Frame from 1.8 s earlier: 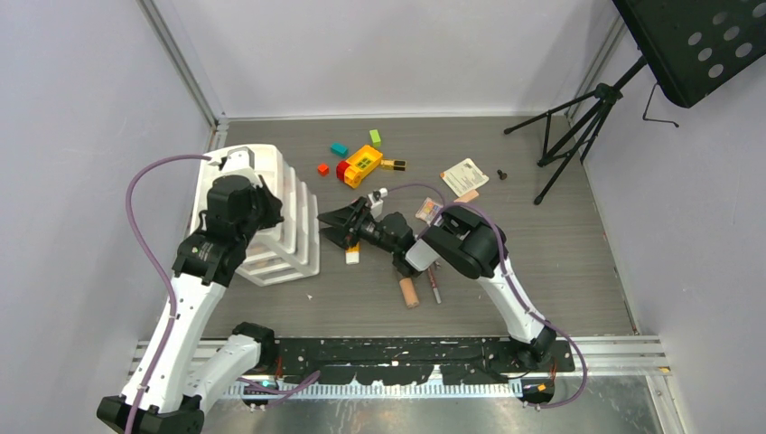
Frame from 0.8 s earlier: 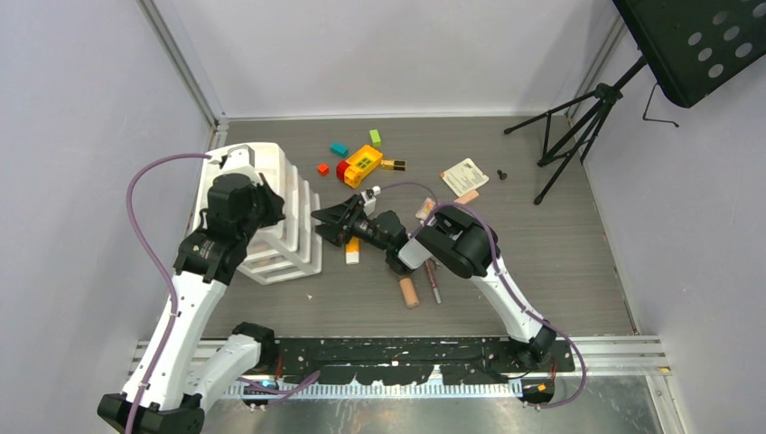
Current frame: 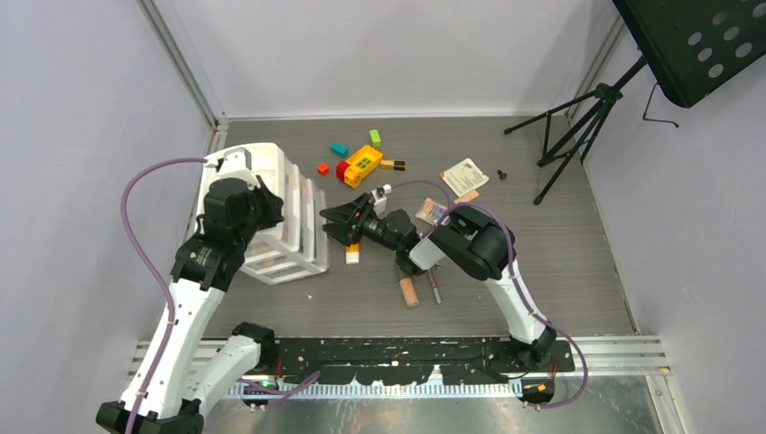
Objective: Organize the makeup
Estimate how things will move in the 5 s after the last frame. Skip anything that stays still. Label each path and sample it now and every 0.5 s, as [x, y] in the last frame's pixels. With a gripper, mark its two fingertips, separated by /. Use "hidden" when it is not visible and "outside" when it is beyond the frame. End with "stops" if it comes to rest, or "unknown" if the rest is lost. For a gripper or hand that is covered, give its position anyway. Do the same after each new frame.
clear drawer with palette: [302, 233] [304, 232] [305, 231] [306, 230] [303, 229] [304, 228] [310, 226] [317, 224] [325, 223] [336, 222] [338, 222]
robot's right gripper: [321, 212]/[322, 225] [334, 206]/[336, 219] [353, 206]/[355, 218] [372, 198]/[386, 206] [358, 224]/[385, 225] [316, 228]/[343, 227] [324, 228]/[351, 225] [338, 220]/[366, 216] [348, 217]/[374, 214] [364, 214]/[390, 210] [387, 213]/[418, 211]

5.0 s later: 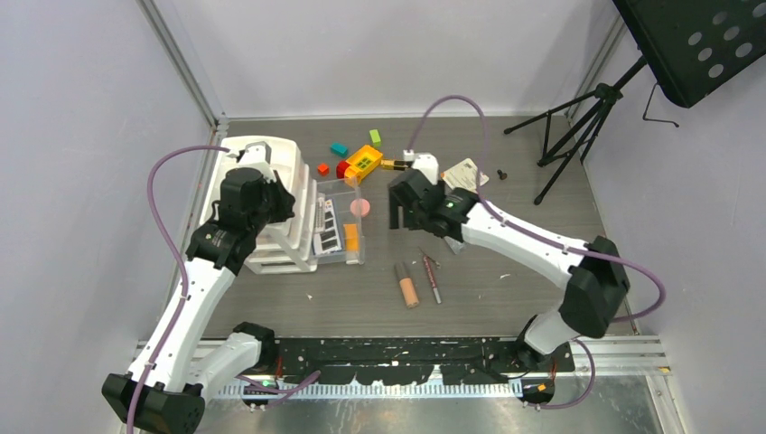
clear drawer with palette: [337, 222] [337, 222] [337, 222] [337, 222] [337, 222] [337, 222] [337, 222] [337, 222] [336, 223] [334, 225] [310, 230]
red lip pencil: [432, 279] [432, 279] [432, 279] [430, 281] [428, 281] [423, 283] [418, 284] stops
small thin makeup applicator: [430, 258] [430, 258] hidden hidden hidden hidden [413, 229] hidden hidden hidden hidden
robot's right gripper: [397, 217]/[427, 215] [437, 259]/[456, 256] [434, 264]/[451, 260] [430, 259]/[444, 256] [430, 259]/[433, 258] [445, 254]/[445, 254] [381, 217]/[381, 217] [331, 219]/[341, 220] [367, 201]/[375, 201] [366, 222]/[372, 222] [334, 228]/[340, 229]

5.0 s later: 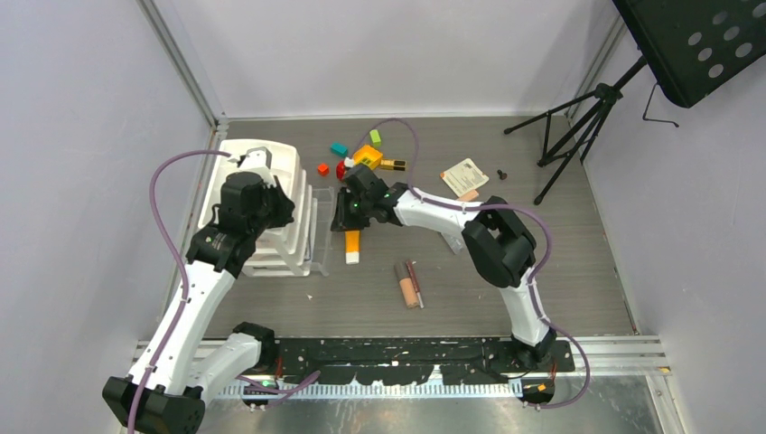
white drawer organizer: [257, 207] [257, 207] [257, 207] [257, 207] [258, 207] [262, 207] [266, 206] [266, 206] [267, 206] [267, 206] [274, 204]
clear drawer with palette: [308, 230] [295, 230] [288, 230] [288, 230] [289, 230] [292, 230] [294, 230] [295, 230] [295, 230] [295, 230] [303, 228]
clear drawer with dividers: hidden hidden hidden hidden hidden [280, 196] [285, 195] [285, 195] [287, 195] [286, 195] [299, 192]
robot's right gripper: [332, 229]/[338, 229] [321, 230]/[325, 230] [308, 226]/[312, 227] [331, 221]/[336, 222] [317, 206]/[323, 210] [307, 193]/[311, 203] [310, 190]/[312, 201] [312, 189]/[312, 205] [308, 185]/[306, 201] [307, 179]/[303, 196] [318, 179]/[315, 194]

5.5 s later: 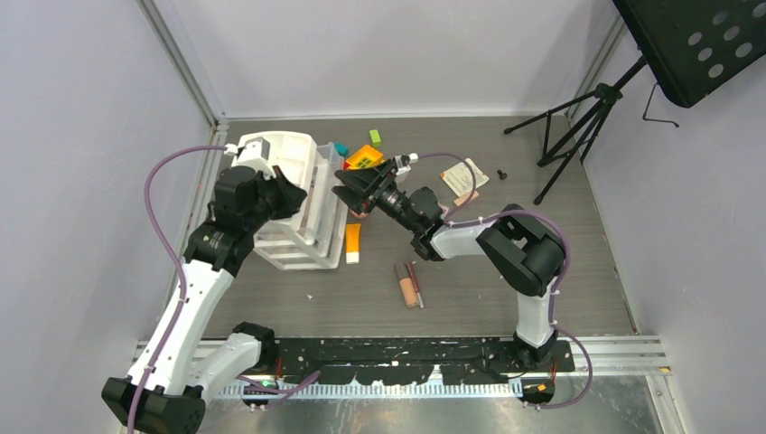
white drawer organizer: [280, 201] [280, 201] [278, 203] [267, 202] stops
clear drawer with palette: [310, 227] [311, 228] [309, 228] [297, 228] stops
clear drawer with dividers: [310, 189] [328, 187] [324, 187] [321, 194] [323, 196] [332, 194] stops
robot's left gripper: [301, 192]/[303, 192] [300, 192]/[302, 192] [296, 192]/[298, 192] [294, 196]/[296, 196] [295, 198]/[297, 197] [296, 198]/[298, 197] [296, 197]/[298, 197] [290, 185]/[303, 183] [268, 172]/[288, 169] [240, 205]/[264, 202] [234, 210]/[259, 207]
robot's right gripper: [337, 172]/[334, 186] [362, 168]/[358, 180] [367, 170]/[365, 182] [359, 168]/[379, 179] [334, 195]/[365, 195] [352, 195]/[383, 192] [342, 186]/[375, 182] [384, 172]/[419, 171] [425, 159]/[460, 164] [411, 174]/[443, 168] [404, 176]/[426, 155]

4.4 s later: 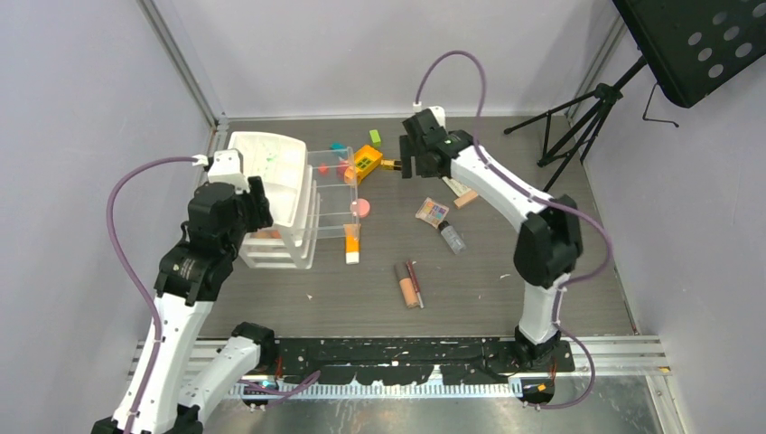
black and gold lipstick: [393, 164] [393, 164] [393, 164] hidden [390, 168] [391, 175] [385, 204] [384, 222] stops
robot's left gripper: [241, 202]/[265, 200] [236, 210]/[261, 206] [219, 213]/[245, 208] [221, 213]/[247, 207] stops
robot's right gripper: [414, 172]/[447, 169] [405, 176]/[428, 158] [397, 181]/[412, 158] [393, 181]/[405, 159] [392, 179]/[399, 167] [396, 183]/[400, 177] [391, 210]/[396, 204] [392, 233]/[406, 222] [422, 175]/[444, 173] [486, 167]/[501, 175] [487, 181]/[496, 188]

